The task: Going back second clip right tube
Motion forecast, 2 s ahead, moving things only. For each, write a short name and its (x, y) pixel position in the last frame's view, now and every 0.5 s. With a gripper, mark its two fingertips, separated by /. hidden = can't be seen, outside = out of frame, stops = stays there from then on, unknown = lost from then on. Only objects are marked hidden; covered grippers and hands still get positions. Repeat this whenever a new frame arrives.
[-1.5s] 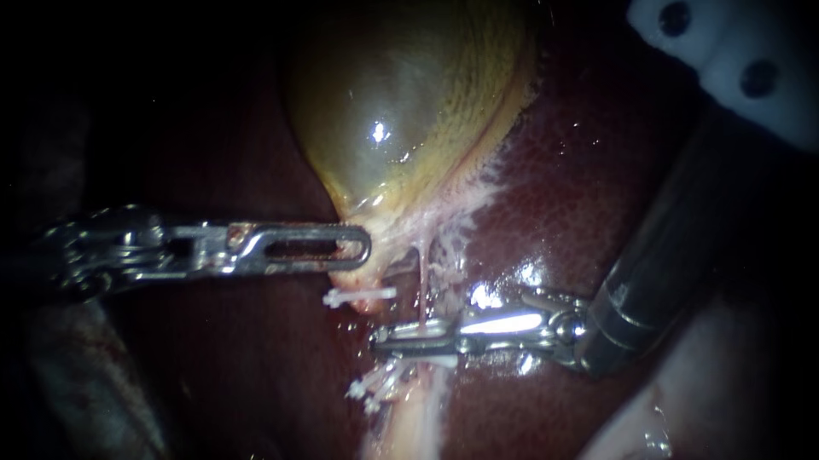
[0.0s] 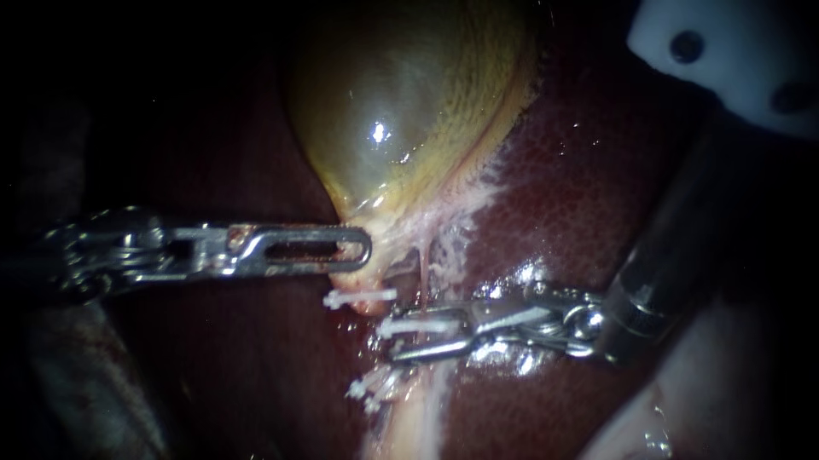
yellow-green gallbladder: (402, 112) (402, 112) (407, 112) (413, 112) (419, 112)
white surgical clip: (360, 296) (360, 296) (371, 300) (386, 305) (400, 310)
left gripper: (370, 245)/(365, 252) (370, 245)/(365, 252) (382, 250)/(377, 256) (397, 256)/(392, 262) (413, 262)/(408, 267)
right gripper: (392, 313)/(388, 358) (428, 288)/(433, 340) (449, 277)/(454, 332) (466, 270)/(471, 328) (483, 263)/(487, 323)

